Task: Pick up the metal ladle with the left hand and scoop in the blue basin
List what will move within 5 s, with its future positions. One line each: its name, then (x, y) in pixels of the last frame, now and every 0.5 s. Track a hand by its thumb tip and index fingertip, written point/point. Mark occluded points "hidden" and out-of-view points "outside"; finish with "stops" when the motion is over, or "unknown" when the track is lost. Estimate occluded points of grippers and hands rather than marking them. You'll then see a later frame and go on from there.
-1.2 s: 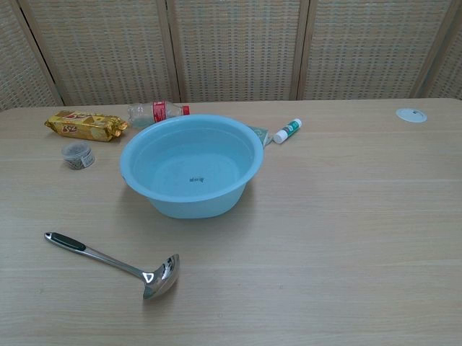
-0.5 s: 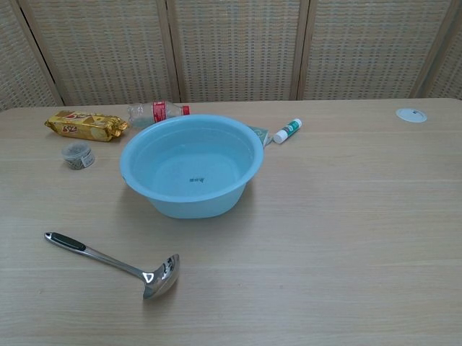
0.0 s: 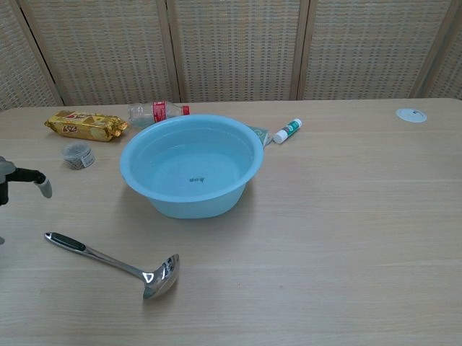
metal ladle: (121, 266) (121, 266) (121, 266) (121, 266) (122, 266) (122, 263) (122, 249) (127, 192) (156, 132) (171, 130) (178, 134)
left robot hand: (3, 241)/(48, 196) (45, 241)/(71, 216) (62, 247)/(80, 230) (69, 249)/(84, 237) (74, 252)/(87, 240) (75, 246)/(87, 236) (71, 226)/(82, 217) (66, 171)/(76, 159) (98, 114)/(106, 106) (122, 106)/(128, 101) (134, 106)/(140, 101)

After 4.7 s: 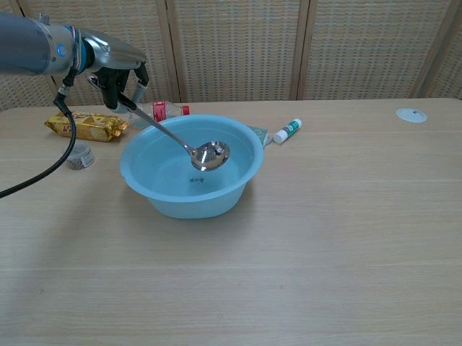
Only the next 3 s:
metal ladle: (173, 136) (181, 133) (189, 139) (196, 152) (192, 142) (183, 128) (178, 119)
left robot hand: (127, 110)/(134, 105) (138, 104)/(144, 98) (150, 109)/(157, 101) (158, 119)/(165, 113) (149, 112)/(156, 105) (136, 97)/(143, 92) (128, 88)/(136, 84)

